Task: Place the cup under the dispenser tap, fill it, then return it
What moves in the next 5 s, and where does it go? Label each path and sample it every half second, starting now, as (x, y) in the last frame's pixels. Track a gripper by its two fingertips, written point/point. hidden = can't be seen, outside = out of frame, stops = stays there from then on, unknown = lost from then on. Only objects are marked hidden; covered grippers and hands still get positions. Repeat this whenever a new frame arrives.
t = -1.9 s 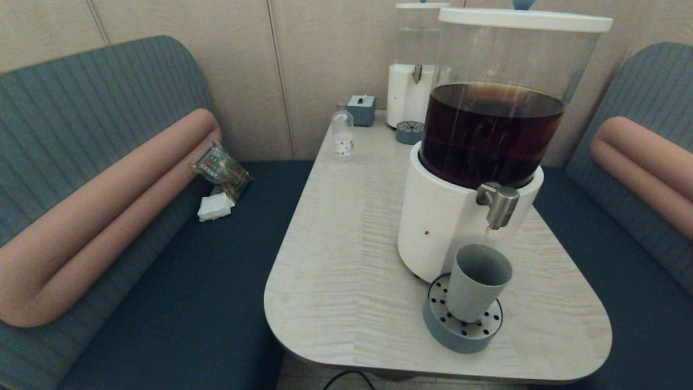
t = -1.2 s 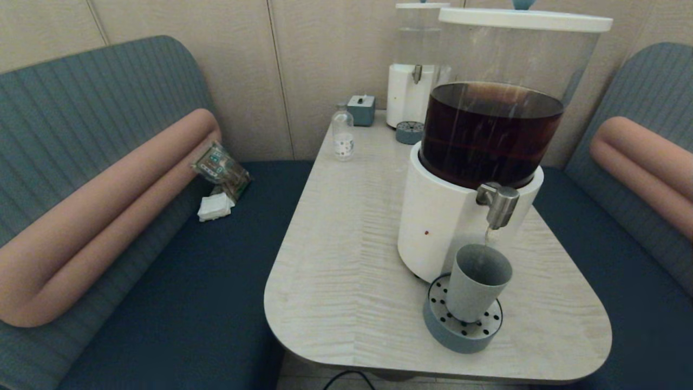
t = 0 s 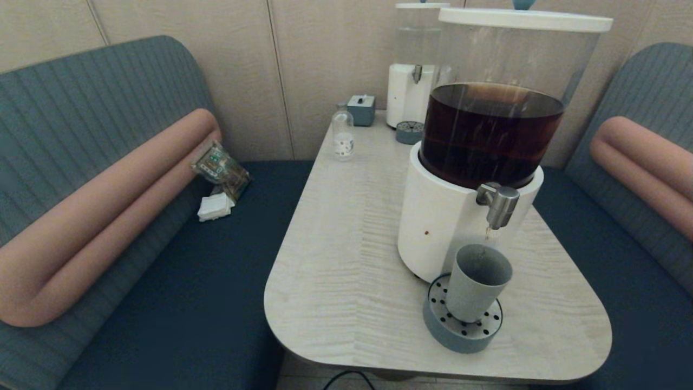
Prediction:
robot's left gripper: outside outside outside outside (244, 161)/(245, 162) (345, 159)/(345, 160) (402, 181)/(403, 182) (435, 200)/(436, 202) (452, 198)/(453, 200) (464, 188)/(464, 189) (475, 180)/(476, 182)

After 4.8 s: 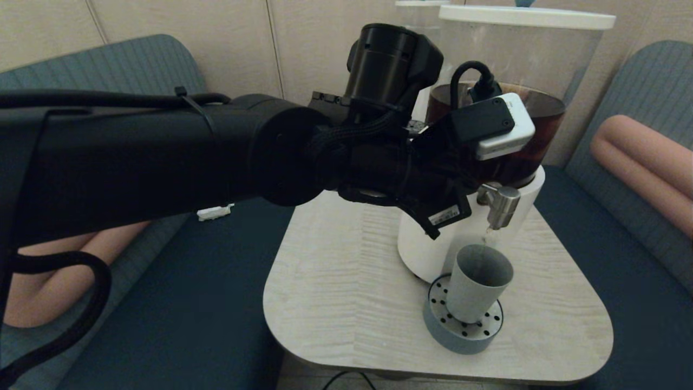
robot's left gripper: (474, 180)/(475, 181) (478, 182)/(479, 183) (481, 183)/(482, 185) (488, 182)/(489, 184) (498, 180)/(498, 181) (493, 169)/(493, 170) (427, 165)/(427, 166) (395, 171)/(397, 171) (389, 240)/(390, 241) (398, 271)/(399, 272) (400, 285)/(418, 311)

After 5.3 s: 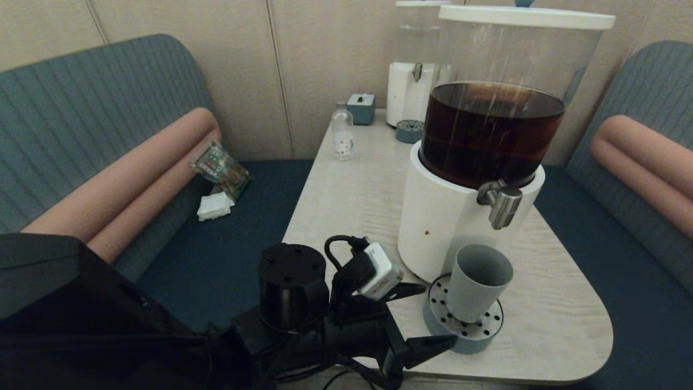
robot's left gripper: (423, 285)/(454, 330) (440, 275)/(481, 326) (432, 275)/(476, 327) (427, 274)/(472, 328) (423, 269)/(470, 322) (426, 261)/(472, 310) (432, 259)/(477, 308) (441, 257)/(486, 306) (448, 261)/(494, 313) (457, 262)/(504, 315) (464, 261)/(509, 313)

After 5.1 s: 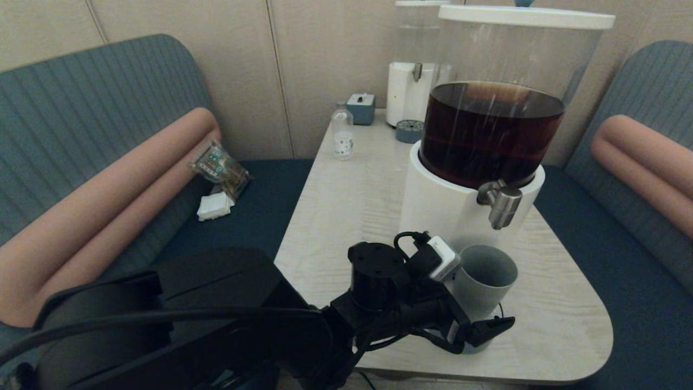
grey cup: (483, 283) (483, 283) (484, 283) (480, 278) (473, 275) (436, 264) (371, 224) (341, 203) (332, 207) stops
robot's left gripper: (464, 261)/(509, 313) (464, 259)/(509, 309) (460, 252)/(506, 298) (463, 256)/(503, 296) (468, 262)/(496, 288) (441, 263)/(471, 288) (357, 210)/(384, 221) (328, 179)/(350, 186) (326, 202)/(346, 208) (325, 209)/(348, 217) (321, 202)/(351, 213)

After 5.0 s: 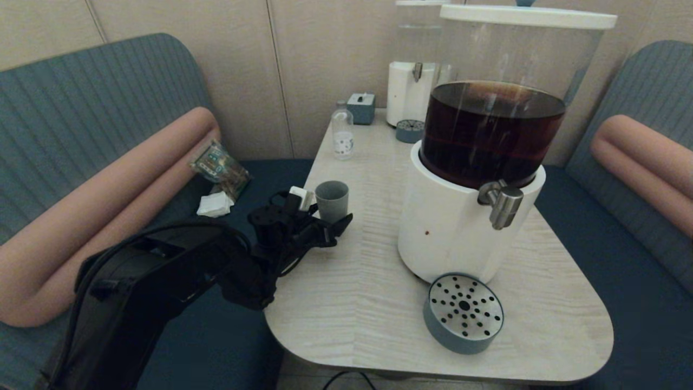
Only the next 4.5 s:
robot's left gripper: (321, 202)/(351, 213) (312, 214)/(346, 226) (290, 210)/(327, 225) (245, 173)/(246, 173) (55, 225)/(56, 226) outside outside outside outside outside

